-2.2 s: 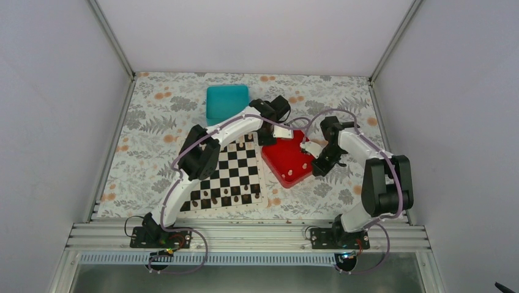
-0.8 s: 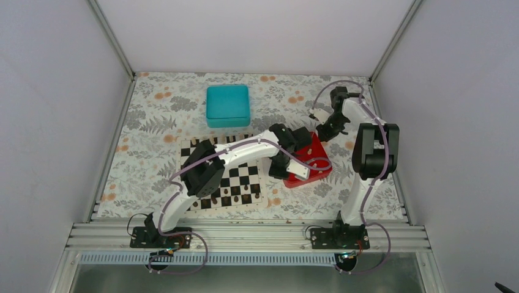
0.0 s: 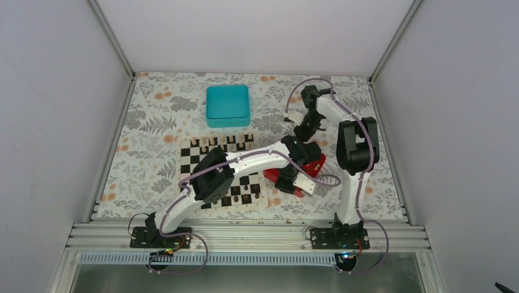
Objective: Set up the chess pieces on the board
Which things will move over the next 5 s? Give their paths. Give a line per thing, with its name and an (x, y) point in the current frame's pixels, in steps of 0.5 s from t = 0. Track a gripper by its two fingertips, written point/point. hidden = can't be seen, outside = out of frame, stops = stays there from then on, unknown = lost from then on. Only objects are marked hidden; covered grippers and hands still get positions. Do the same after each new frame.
robot's left gripper: (287, 193)/(287, 193) (295, 201)/(295, 201) (298, 200)/(298, 200) (305, 195)/(305, 195) (308, 193)/(308, 193) (308, 192)/(306, 195) (316, 167)/(309, 183) (297, 144)/(294, 159) (293, 147)/(289, 161) (287, 146)/(285, 157) (286, 152)/(285, 155)
robot's right gripper: (298, 142)/(299, 142) (288, 142)/(289, 141) (285, 141)/(286, 141) (284, 138)/(284, 137) (279, 139)/(280, 139) (279, 133)/(280, 132) (305, 116)/(316, 106) (315, 120)/(329, 111) (316, 126)/(330, 118) stops

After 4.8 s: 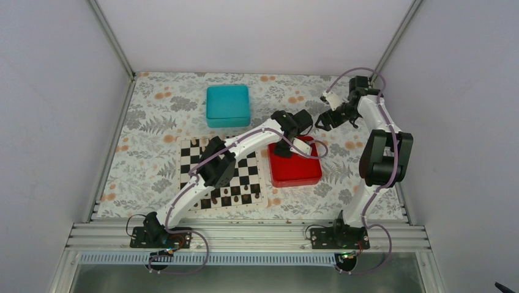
robot's left gripper: (286, 150)/(285, 156) (287, 151)/(286, 153) (239, 121)/(240, 122) (197, 145)/(197, 146) (198, 146)/(198, 147) (195, 146)/(196, 148) (195, 147)/(196, 150) (205, 133)/(207, 140) (286, 123)/(287, 138) (297, 139)/(298, 154) (301, 144)/(301, 158)

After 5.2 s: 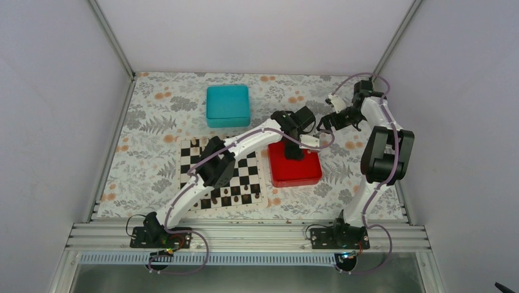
robot's left gripper: (300, 147)/(300, 161) (303, 149)/(302, 159) (302, 156)/(302, 159) (298, 156)/(298, 158) (232, 124)/(232, 126) (185, 145)/(186, 147) (184, 147)/(185, 149) (186, 149)/(187, 150) (186, 148)/(187, 151) (184, 149)/(187, 153) (229, 98)/(234, 113)

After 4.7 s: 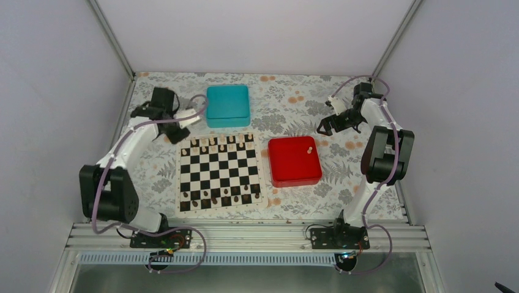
robot's left gripper: (182, 128)/(187, 136) (265, 104)/(269, 119) (309, 131)/(311, 147) (312, 143)/(313, 154) (310, 145)/(312, 156) (311, 145)/(313, 156) (313, 148)/(314, 154) (312, 149)/(312, 151) (288, 105)/(289, 109) (179, 114)/(182, 116) (178, 130)/(181, 132)
robot's right gripper: (318, 131)/(334, 125) (325, 131)/(342, 126) stops

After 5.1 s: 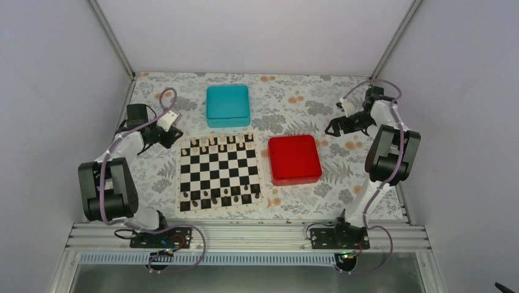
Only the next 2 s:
robot's left gripper: (180, 131)/(182, 133) (182, 136)/(184, 138) stops

